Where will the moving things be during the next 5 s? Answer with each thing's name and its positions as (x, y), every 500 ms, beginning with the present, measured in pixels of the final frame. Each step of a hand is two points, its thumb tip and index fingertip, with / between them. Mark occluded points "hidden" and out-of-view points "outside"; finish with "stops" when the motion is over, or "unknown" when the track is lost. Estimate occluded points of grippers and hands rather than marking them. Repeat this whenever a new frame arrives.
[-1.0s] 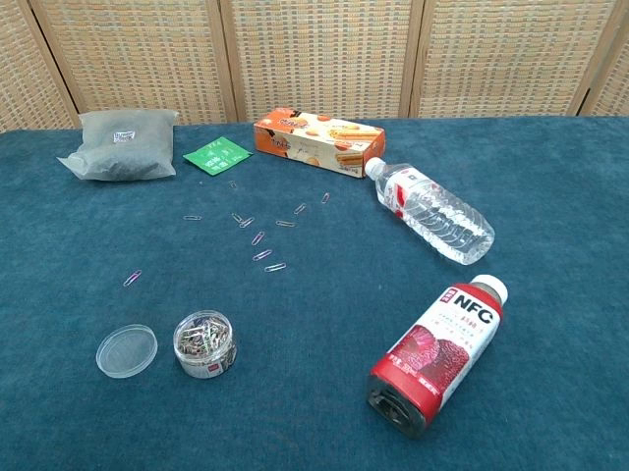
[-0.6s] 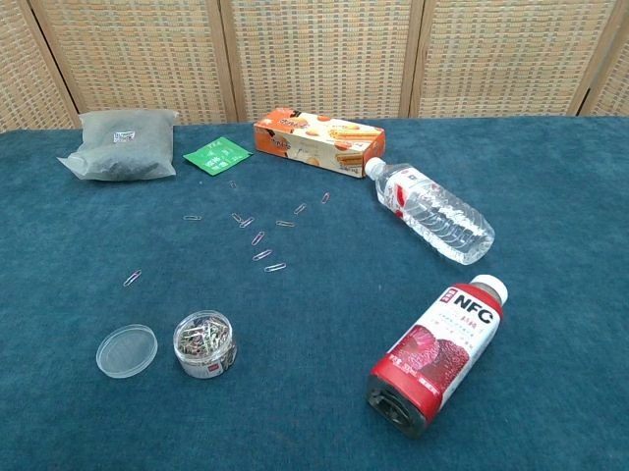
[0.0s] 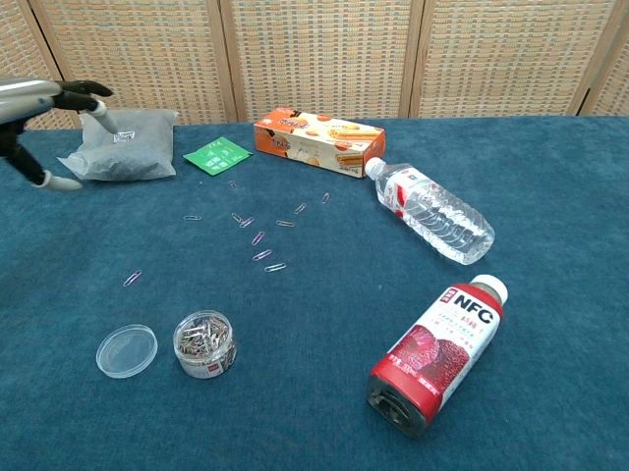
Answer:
silver paper clip: (193, 218) (193, 218) (193, 218) (193, 218) (191, 218) (184, 219) (184, 212) (211, 201) (222, 277) (211, 312) (205, 328)
five-fingered robot hand: (80, 185)/(115, 132) (162, 195)/(176, 172) (192, 209)/(201, 195) (197, 219)/(205, 210) (197, 220)/(203, 213) (184, 222)/(184, 217) (182, 215)/(182, 211) (209, 204)/(210, 199) (219, 277)/(223, 272) (207, 311)/(211, 307) (187, 324)/(224, 301)

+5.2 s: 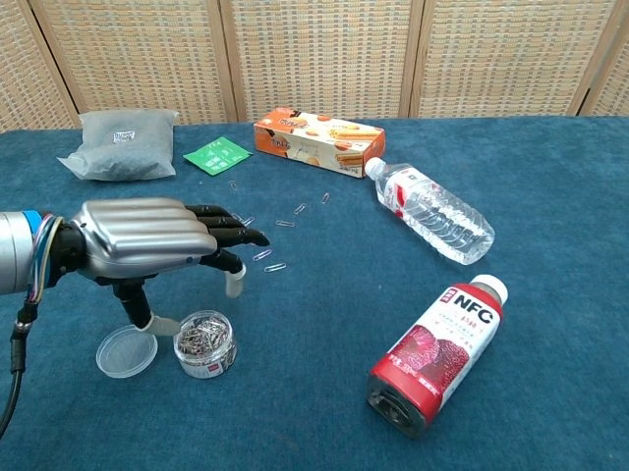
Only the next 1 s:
five-fingered robot hand: (179, 329)/(233, 296) (153, 289)/(253, 189) (0, 167)/(44, 79)

